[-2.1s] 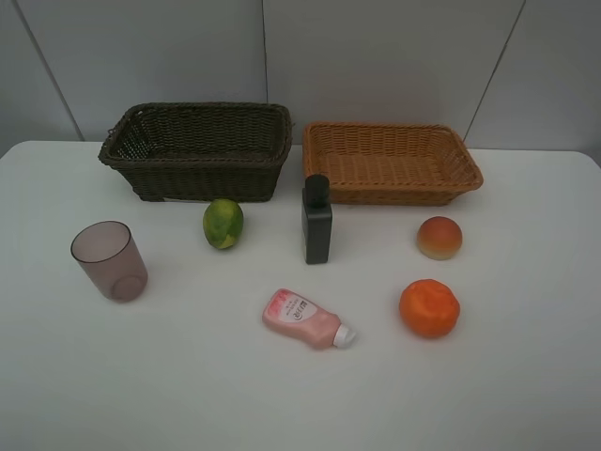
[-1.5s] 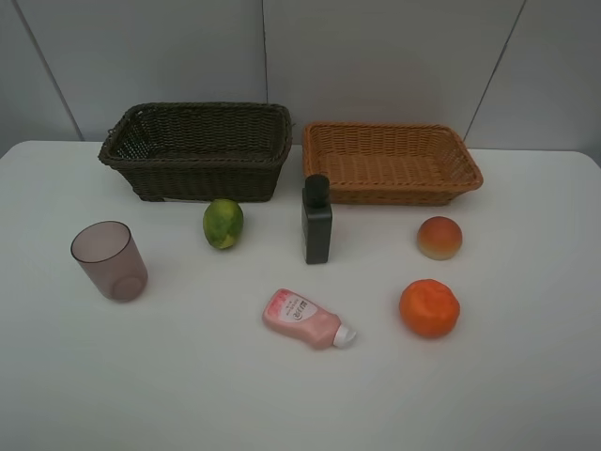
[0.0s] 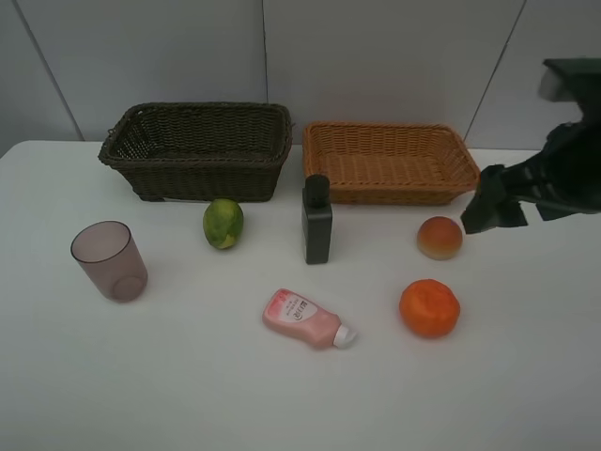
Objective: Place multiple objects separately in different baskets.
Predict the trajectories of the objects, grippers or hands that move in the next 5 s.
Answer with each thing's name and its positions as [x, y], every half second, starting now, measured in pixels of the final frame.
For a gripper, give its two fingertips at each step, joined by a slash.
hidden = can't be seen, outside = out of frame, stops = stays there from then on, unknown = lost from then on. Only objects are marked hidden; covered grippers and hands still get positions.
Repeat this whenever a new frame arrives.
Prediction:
orange: [429, 308] [429, 308] [429, 308] [429, 308] [429, 308] [429, 308] [429, 308] [431, 309] [435, 218] [402, 133] [384, 142]
robot gripper: [466, 231]/[544, 219] [432, 263]/[505, 250] [406, 288]/[478, 284] [390, 299]/[464, 300] [392, 306]/[463, 307] [395, 313]/[459, 312] [395, 315]/[458, 313] [396, 315]/[460, 313] [398, 229]/[464, 218] [371, 140]/[429, 134] [357, 148]/[408, 143]

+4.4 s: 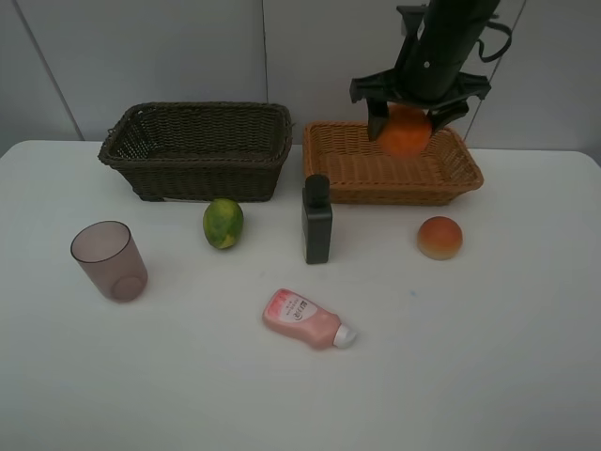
orange: [404, 132] [386, 141] [369, 151] [375, 160] [372, 157] stops
robot gripper: [373, 139]/[431, 133] [359, 147]/[410, 142] [345, 155]/[389, 151] [351, 161]/[396, 157] [362, 141]/[414, 136] [398, 160]/[460, 153] [409, 184]/[473, 178] [412, 206]/[475, 201] [415, 227]/[477, 225] [411, 240]/[471, 238] [418, 245]/[467, 242]

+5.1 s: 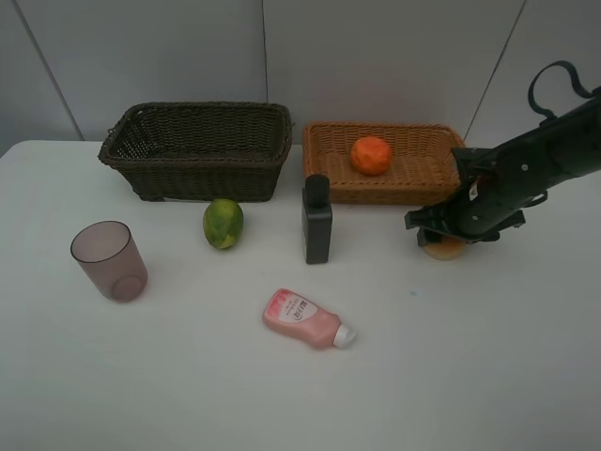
peach: [444, 238] [444, 238] [470, 208] [476, 171] [447, 132] [424, 150] [412, 161] [406, 165] stops
robot gripper: [421, 245]/[467, 242] [421, 245]/[467, 242] [443, 216]/[494, 213] [448, 179]/[501, 175] [424, 140]/[471, 136] [403, 156]/[445, 154] [392, 165]/[434, 163] [392, 165]/[442, 164] [419, 166]/[478, 166] [445, 168]/[514, 168] [485, 175]/[562, 177]

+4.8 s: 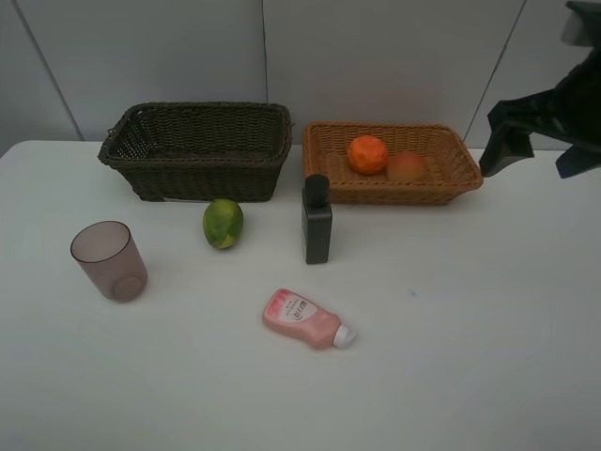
black bottle: [316, 221] [316, 221] [316, 221] [316, 221] [316, 221] [316, 221] [317, 221] [320, 222] [322, 222] [321, 217] [309, 166]
robot gripper: [485, 175]/[562, 177] outside outside [542, 207]/[599, 214] [406, 186]/[469, 186] [284, 173]/[349, 163] [295, 207]/[351, 196] [304, 205]/[339, 202] [307, 205]/[337, 204] [306, 200]/[336, 198] [293, 149]/[325, 147]

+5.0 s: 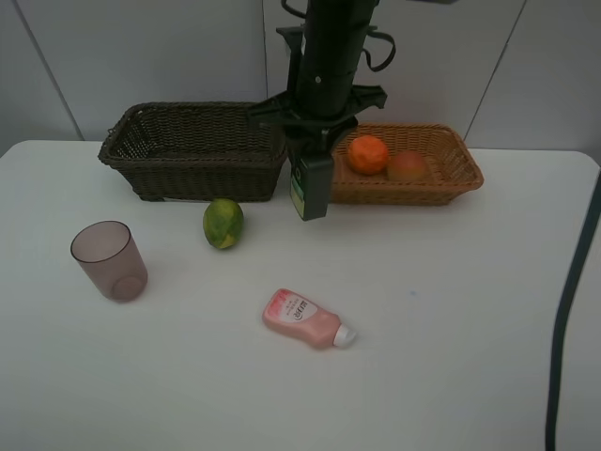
black bottle: [311, 173] [287, 94] [239, 69] [225, 102] [230, 128] [235, 146] [238, 150] stops
robot gripper: [295, 156]/[327, 154] [272, 74]/[307, 72] [224, 58]/[256, 59] [212, 97]/[239, 102] [217, 125]/[243, 128] [215, 140]/[255, 145] [225, 135]/[280, 131] [256, 151]/[305, 128] [271, 213]/[318, 178] [284, 305]/[326, 263] [289, 333]/[326, 295]

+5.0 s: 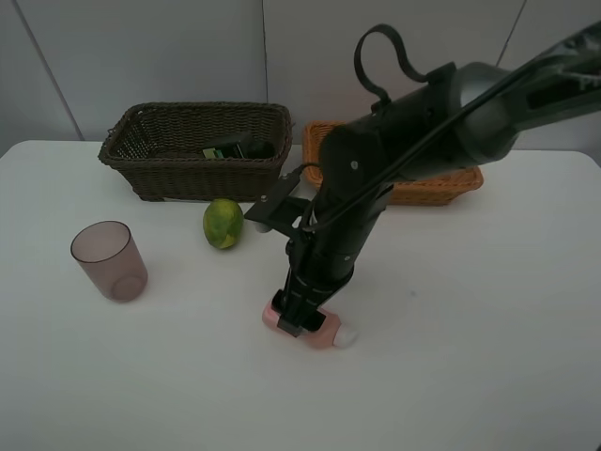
pink bottle with white cap: [307, 319] [307, 319] [308, 319] [309, 319] [298, 294] [248, 186] [193, 52] [200, 45] [209, 81] [207, 121] [207, 129]
robot gripper: [289, 335]/[326, 297] [288, 348]/[322, 309] [285, 348]/[316, 307] [286, 348]/[317, 308] [273, 320]/[306, 282] [216, 198]/[258, 173] [157, 62]/[198, 45] [166, 61]/[207, 46] [175, 95]/[217, 82] [174, 131]/[216, 120] [175, 137]/[220, 127]

